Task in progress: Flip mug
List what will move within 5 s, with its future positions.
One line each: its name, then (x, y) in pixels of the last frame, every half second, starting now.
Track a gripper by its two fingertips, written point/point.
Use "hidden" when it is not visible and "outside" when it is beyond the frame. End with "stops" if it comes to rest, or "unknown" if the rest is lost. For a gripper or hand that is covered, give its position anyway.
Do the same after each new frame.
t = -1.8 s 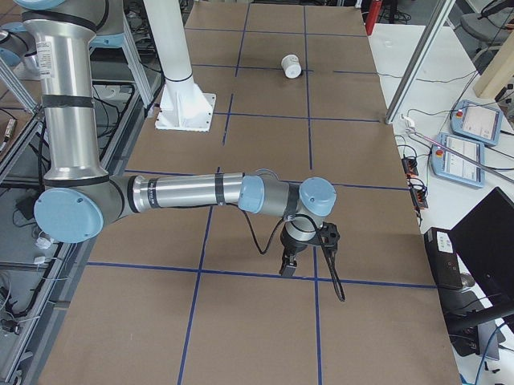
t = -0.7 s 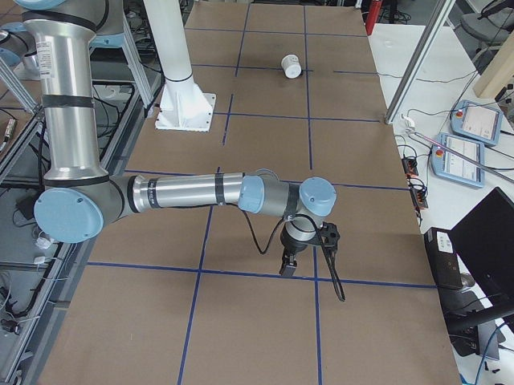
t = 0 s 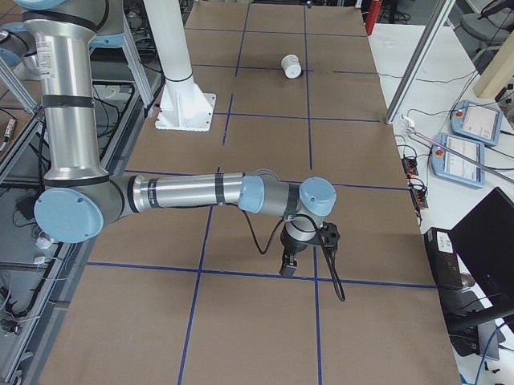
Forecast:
robot's left gripper: (306, 8)/(306, 12) (301, 22)/(301, 23) (292, 31)/(293, 29) (288, 39)/(290, 34) (284, 48)/(287, 40) (281, 54)/(284, 45) (282, 60)/(286, 50) (284, 62)/(287, 52) (284, 64)/(288, 54) (285, 65)/(288, 56) (287, 64)/(288, 61)

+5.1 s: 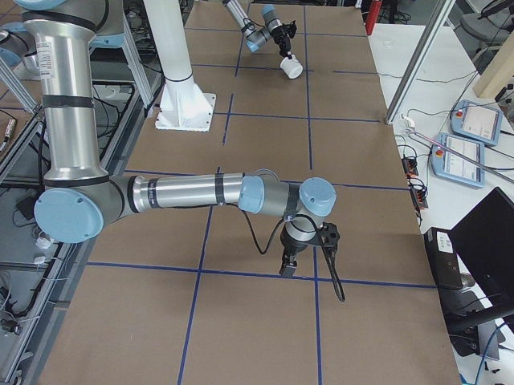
white mug with black handle: (292, 67) (293, 65) (295, 63) (300, 64) (302, 69) (293, 84) (287, 97) (286, 100) (284, 104) (282, 106) (280, 108)
robot's left gripper: (287, 63)/(287, 62) (286, 62)/(286, 61) (289, 57)/(290, 57) (299, 62)/(300, 61) (299, 68)/(300, 68) (288, 84)/(288, 85) (281, 103)/(281, 104) (281, 106)/(280, 107) (277, 108)/(277, 109) (274, 108)/(273, 109) (274, 104)/(270, 110)

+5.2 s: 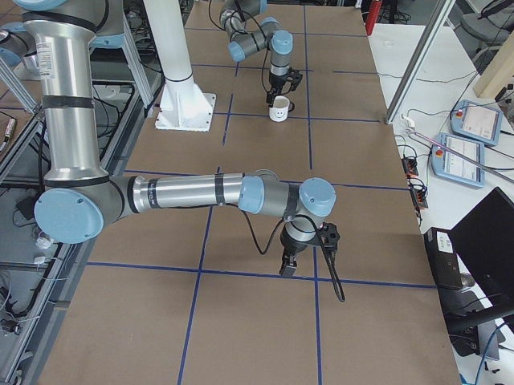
robot's left gripper: (275, 98)/(269, 108) (289, 69)/(282, 79) (301, 49)/(296, 58) (314, 32)/(307, 41) (313, 10)/(308, 18) outside/(299, 5) outside/(295, 1) outside/(290, 2) outside/(286, 2) stops

